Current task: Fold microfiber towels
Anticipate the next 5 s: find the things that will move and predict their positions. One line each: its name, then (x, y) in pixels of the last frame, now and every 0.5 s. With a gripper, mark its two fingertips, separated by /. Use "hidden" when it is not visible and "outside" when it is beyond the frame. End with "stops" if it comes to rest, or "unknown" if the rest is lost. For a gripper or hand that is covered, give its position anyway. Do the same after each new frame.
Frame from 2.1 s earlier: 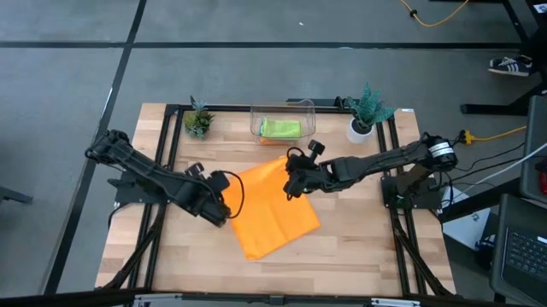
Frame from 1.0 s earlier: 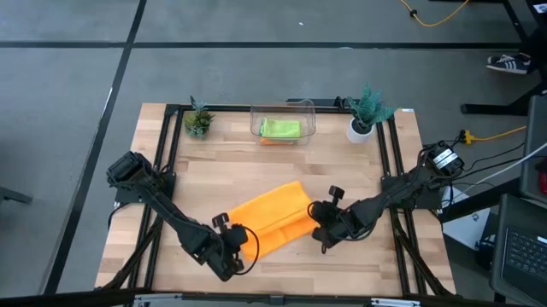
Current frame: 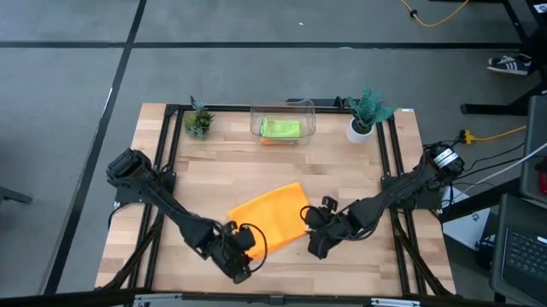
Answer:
orange microfiber towel: (273, 221) (273, 221) (266, 218) (268, 196) (268, 196) (267, 213) (273, 213) stops
robot's left gripper: (250, 250)/(253, 259) (244, 227)/(247, 235) (245, 212)/(248, 220) (246, 209)/(249, 217) (244, 209)/(248, 217) (245, 207)/(248, 216) (243, 212)/(247, 221) (256, 249)/(255, 259) (254, 253)/(252, 262) (254, 252)/(253, 261) (256, 249)/(255, 258)
robot's right gripper: (307, 232)/(310, 221) (298, 227)/(305, 218) (294, 217)/(301, 209) (279, 185)/(285, 177) (259, 224)/(263, 214) (271, 249)/(273, 239) (292, 241)/(291, 230) (295, 246)/(295, 234) (298, 251)/(298, 239) stops

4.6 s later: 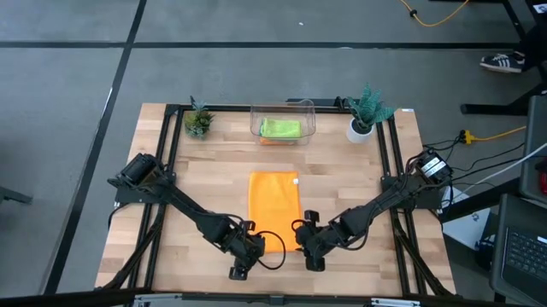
robot's left gripper: (254, 252)/(253, 261) (257, 248)/(256, 257) (258, 248)/(256, 257) (259, 250)/(257, 259) (260, 247)/(259, 256) (260, 248)/(259, 257) (255, 247)/(255, 248) (251, 254)/(251, 254) (255, 234)/(255, 234) (255, 217)/(255, 217) (253, 211)/(253, 213)
robot's right gripper: (297, 250)/(296, 238) (296, 250)/(296, 238) (296, 255)/(295, 243) (302, 252)/(301, 241) (303, 252)/(302, 240) (303, 252)/(302, 240) (302, 246)/(302, 243) (301, 253)/(301, 252) (301, 235)/(301, 234) (298, 214)/(298, 214) (296, 211)/(298, 205)

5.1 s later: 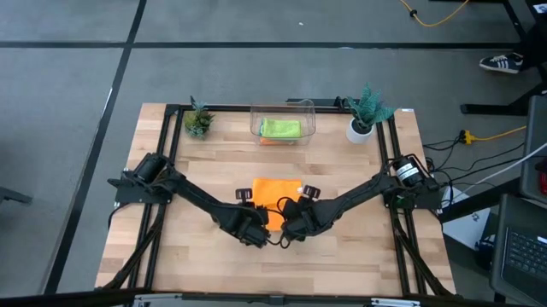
robot's left gripper: (253, 209)/(254, 212) (251, 203)/(252, 210) (222, 242)/(221, 251) (254, 236)/(253, 243) (248, 217)/(249, 224) (250, 203)/(251, 209) (250, 205)/(251, 212) (255, 204)/(255, 204) (257, 194)/(257, 194) (257, 190)/(257, 195) (253, 213)/(254, 219)
robot's right gripper: (296, 211)/(298, 205) (304, 212)/(307, 204) (331, 244)/(334, 235) (295, 250)/(296, 242) (292, 220)/(295, 211) (292, 217)/(295, 209) stops

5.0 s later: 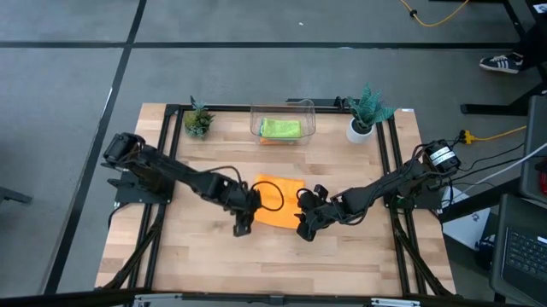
orange microfiber towel: (279, 201) (279, 201) (279, 201) (278, 201) (278, 201) (278, 201) (278, 200) (278, 199) (278, 198) (277, 203) (275, 212)
robot's left gripper: (253, 213)/(254, 219) (252, 211)/(252, 217) (257, 211)/(257, 217) (253, 211)/(252, 222) (255, 211)/(254, 224) (254, 219)/(252, 232) (254, 213)/(253, 226) (255, 209)/(256, 221) (253, 209)/(253, 222) (252, 209)/(253, 215) (247, 225)/(247, 225)
robot's right gripper: (295, 216)/(298, 208) (295, 215)/(298, 207) (296, 217)/(299, 209) (294, 232)/(295, 223) (293, 237)/(293, 222) (293, 238)/(294, 220) (292, 232)/(294, 215) (294, 230)/(295, 218) (293, 230)/(295, 218) (294, 229)/(295, 219) (293, 232)/(293, 232)

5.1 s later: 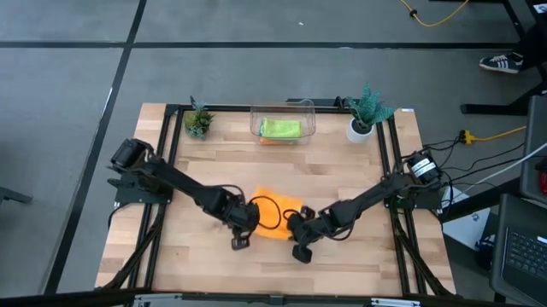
orange microfiber towel: (274, 214) (273, 229) (274, 225) (274, 222) (274, 222) (274, 222) (274, 222) (274, 222) (274, 223) (273, 228) (272, 234)
robot's left gripper: (246, 229)/(246, 229) (246, 238)/(246, 238) (253, 223)/(253, 223) (255, 216)/(256, 217) (253, 205)/(255, 212) (241, 207)/(244, 214) (231, 207)/(232, 215) (226, 185)/(225, 193) (218, 176)/(216, 184) (220, 182)/(218, 189) (220, 182)/(218, 190)
robot's right gripper: (291, 239)/(291, 238) (293, 246)/(293, 246) (296, 234)/(296, 233) (296, 223)/(297, 221) (299, 216)/(304, 206) (296, 227)/(301, 217) (275, 224)/(279, 214) (266, 214)/(270, 206) (270, 210)/(273, 203) (275, 215)/(275, 208) (281, 228)/(280, 221)

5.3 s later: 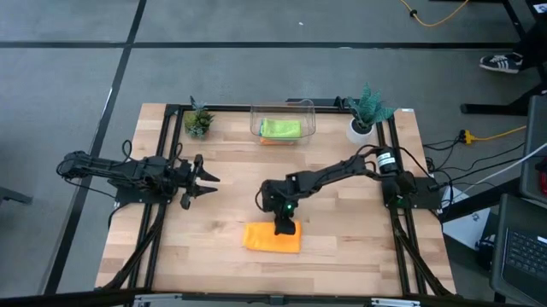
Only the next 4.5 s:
orange microfiber towel: (272, 237) (271, 230) (271, 224) (274, 199) (279, 161) (284, 124) (283, 122) (280, 125) (280, 119) (279, 114)
robot's right gripper: (278, 237)/(277, 229) (278, 239)/(278, 235) (273, 228)/(273, 227) (276, 198)/(276, 198) (286, 142)/(286, 142) (290, 114)/(290, 114) (287, 124)/(287, 123) (285, 128)/(284, 121) (280, 113)/(280, 104) (278, 117)/(280, 109)

